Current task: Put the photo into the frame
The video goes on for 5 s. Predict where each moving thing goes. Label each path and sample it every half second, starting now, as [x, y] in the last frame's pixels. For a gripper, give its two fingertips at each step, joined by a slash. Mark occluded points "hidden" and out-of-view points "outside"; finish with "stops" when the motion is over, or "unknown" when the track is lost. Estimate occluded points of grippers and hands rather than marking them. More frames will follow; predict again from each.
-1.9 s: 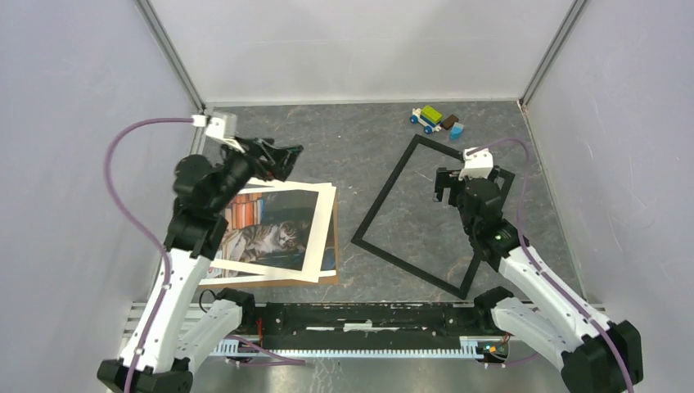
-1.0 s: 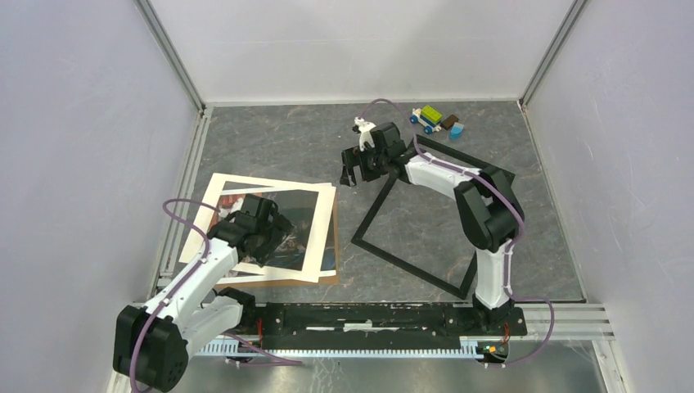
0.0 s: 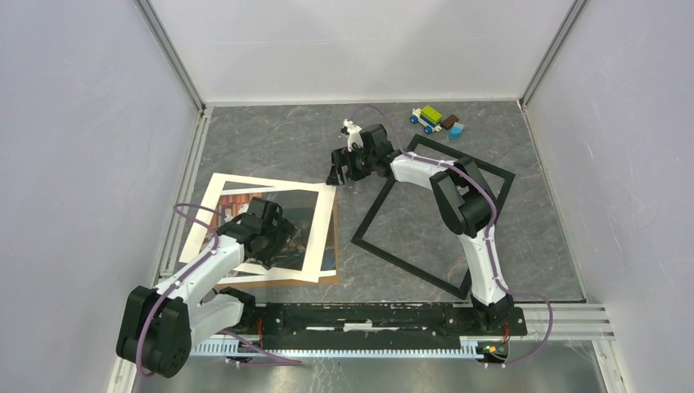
clear glazing sheet: [267, 224] [267, 224] [268, 222] [275, 218] [287, 217] [295, 216] [299, 215] [305, 213] [313, 210] [320, 206] [320, 202]
robot's left gripper: [279, 258]/[297, 236] [285, 249]/[301, 227] [289, 243]/[304, 221] [294, 238]/[311, 216] [302, 233]/[321, 214] [304, 231]/[324, 214] [305, 231]/[326, 215] [329, 228]/[356, 236] [341, 218]/[360, 236] [345, 221]/[345, 221] [339, 222]/[339, 222]
robot's right gripper: [328, 183]/[345, 176] [318, 188]/[332, 181] [320, 192]/[334, 188] [332, 196]/[347, 194] [349, 204]/[366, 203] [365, 219]/[382, 217] [367, 211]/[370, 212] [369, 200]/[369, 200] [378, 197]/[378, 197] [384, 191]/[400, 202] [378, 180]/[396, 191]

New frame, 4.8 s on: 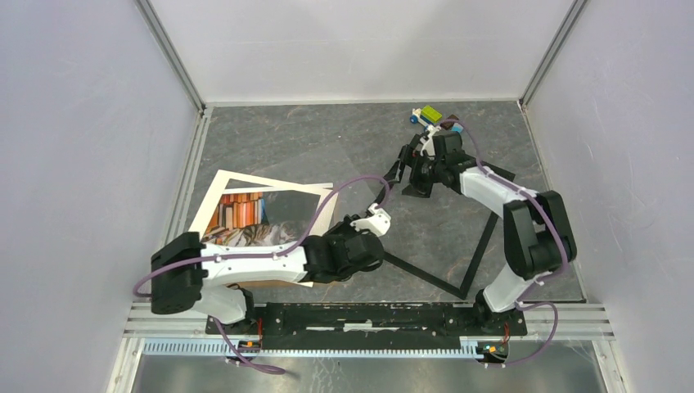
clear glazing sheet: [321, 202] [316, 201] [313, 201] [312, 200] [313, 200] [331, 202] [371, 206] [392, 203] [401, 201] [408, 200] [416, 203]
robot's left gripper: [340, 222]/[340, 222] [340, 222]/[340, 222] [341, 225]/[341, 225] [340, 227]/[340, 227] [341, 228]/[341, 228] [334, 225]/[353, 242] [349, 184]/[380, 203] [357, 155]/[390, 162] [325, 133]/[356, 130] [322, 140]/[351, 140] [331, 146]/[358, 148]
robot's right gripper: [383, 182]/[401, 191] [370, 166]/[386, 178] [348, 171]/[362, 182] [351, 173]/[357, 180] [351, 180]/[352, 181] [358, 175]/[358, 175] [403, 183]/[403, 183] [424, 192]/[424, 192] [435, 193]/[435, 193] [439, 189]/[439, 189] [446, 192]/[446, 192]

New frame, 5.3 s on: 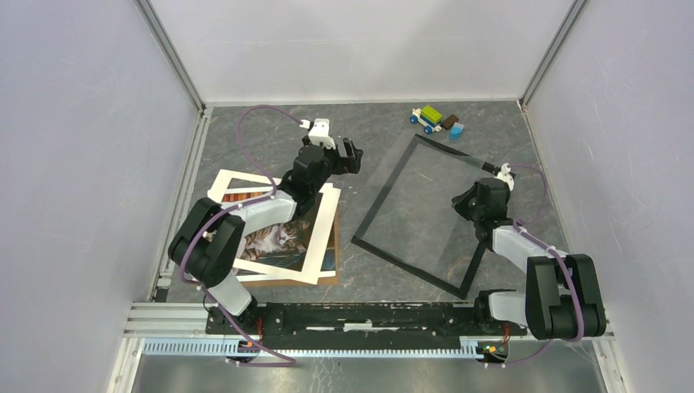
clear glazing sheet: [421, 206] [425, 209] [428, 211] stops
robot's right gripper: [455, 199]/[455, 199] [460, 205]/[460, 205] [463, 204]/[463, 204] [466, 207]/[466, 207] [468, 208]/[468, 208] [471, 208]/[471, 208] [471, 207]/[471, 207] stops

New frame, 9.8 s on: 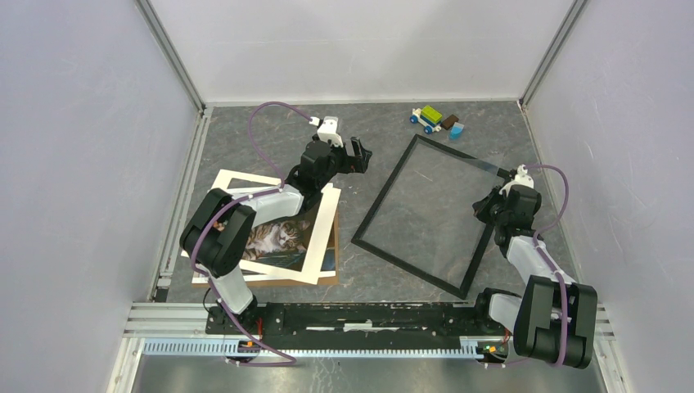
robot's left gripper: [345, 148]/[370, 150] [345, 148]/[370, 150] [345, 148]/[370, 150] [345, 148]/[370, 150] [345, 148]/[370, 150] [345, 147]/[370, 149] [350, 150]/[373, 149] [363, 203]/[386, 205] [315, 223]/[342, 224] [307, 229]/[334, 230] [308, 227]/[336, 231]
robot's right gripper: [474, 204]/[474, 204] [473, 205]/[473, 205] [473, 205]/[473, 205] [473, 206]/[473, 206] [470, 205]/[475, 208] [471, 201]/[497, 213] [458, 213]/[485, 220] [434, 247]/[460, 249] [429, 252]/[456, 254] [432, 247]/[459, 249] [452, 220]/[482, 226]

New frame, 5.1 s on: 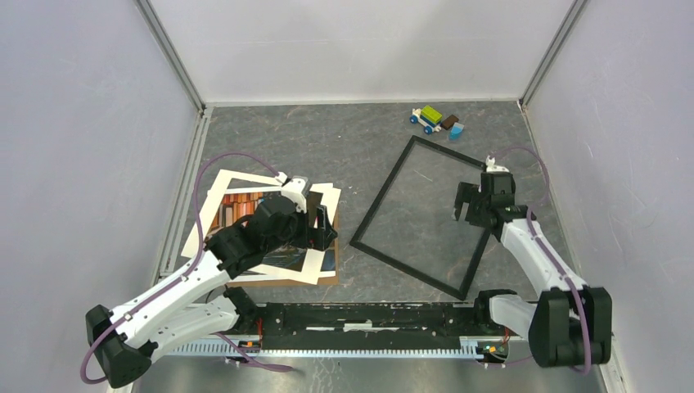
cream mat board: [265, 225] [265, 225] [265, 225] [265, 225] [265, 225] [265, 225] [265, 226] [266, 226] [269, 224] [276, 215] [283, 201]
robot's left gripper: [307, 225]/[335, 231] [294, 218]/[323, 219] [276, 252]/[298, 232] [283, 257]/[304, 237] [293, 280]/[315, 259] [295, 279]/[317, 258] [296, 279]/[317, 258] [297, 279]/[318, 257] [302, 276]/[323, 255] [309, 269]/[332, 255] [312, 268]/[334, 258]
robot's right gripper: [456, 213]/[486, 220] [414, 173]/[440, 174] [318, 180]/[335, 175] [326, 187]/[344, 182] [323, 188]/[340, 183] [322, 199]/[337, 195] [325, 205]/[339, 211] [331, 191]/[337, 204] [333, 196]/[340, 208] [347, 192]/[356, 201] [360, 204]/[375, 210]

